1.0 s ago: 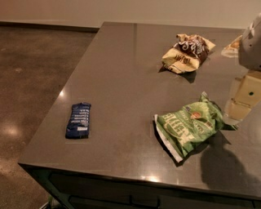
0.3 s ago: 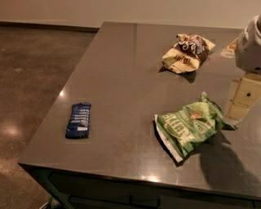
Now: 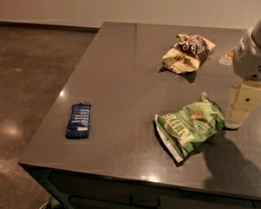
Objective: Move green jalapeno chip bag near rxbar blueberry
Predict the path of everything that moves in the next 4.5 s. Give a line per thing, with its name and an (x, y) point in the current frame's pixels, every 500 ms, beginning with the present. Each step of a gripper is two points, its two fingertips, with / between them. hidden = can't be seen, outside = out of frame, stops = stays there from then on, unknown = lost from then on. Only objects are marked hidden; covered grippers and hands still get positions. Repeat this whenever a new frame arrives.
green jalapeno chip bag: (190, 127) (190, 127) (190, 127) (189, 127) (186, 128) (175, 119) (160, 104) (138, 110) (122, 116) (114, 117)
robot gripper: (231, 126)/(221, 62) (234, 135)/(217, 74) (236, 145)/(213, 86) (225, 145)/(207, 94) (208, 133)/(200, 107) (195, 119)/(191, 105) (179, 103)/(176, 91) (157, 107)/(154, 94) (141, 112)/(138, 98) (134, 113)/(131, 99)

